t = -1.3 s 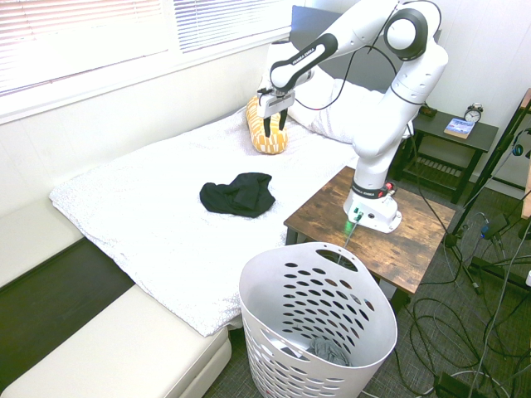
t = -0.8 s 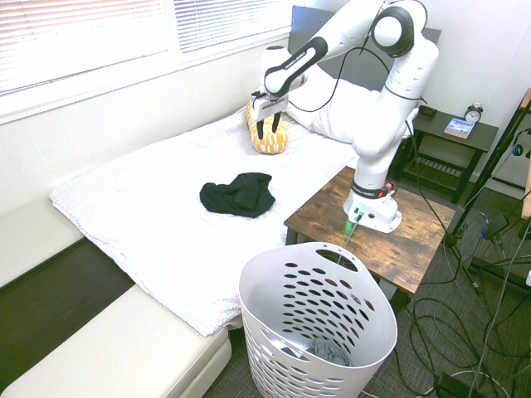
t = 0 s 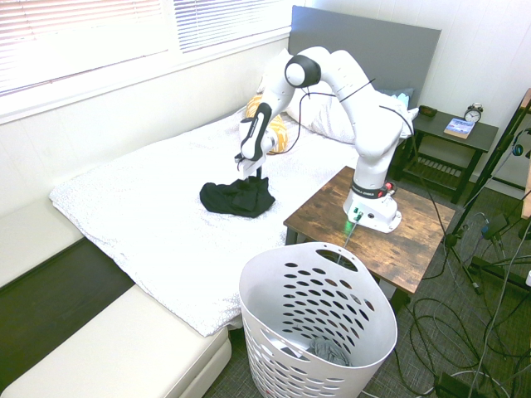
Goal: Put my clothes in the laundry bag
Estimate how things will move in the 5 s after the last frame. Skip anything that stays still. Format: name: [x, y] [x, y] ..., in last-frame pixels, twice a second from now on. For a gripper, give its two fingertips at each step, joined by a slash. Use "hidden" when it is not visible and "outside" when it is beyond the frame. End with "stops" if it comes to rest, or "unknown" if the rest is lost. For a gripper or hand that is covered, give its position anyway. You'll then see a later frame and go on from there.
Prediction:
black shirt: [239, 197] [237, 198] [237, 197] [238, 198] [238, 196] [239, 186] [239, 176] [255, 177] [291, 206] [304, 250] [317, 293]
robot gripper: [246, 190]/[258, 182] [248, 201]/[260, 193] [249, 199]/[259, 192] [252, 195]/[258, 191] [253, 185]/[255, 184] [248, 162]/[250, 160] [244, 138]/[245, 136] [257, 124]/[257, 121] [298, 137]/[296, 132] [319, 176]/[315, 169] [340, 216]/[334, 206]

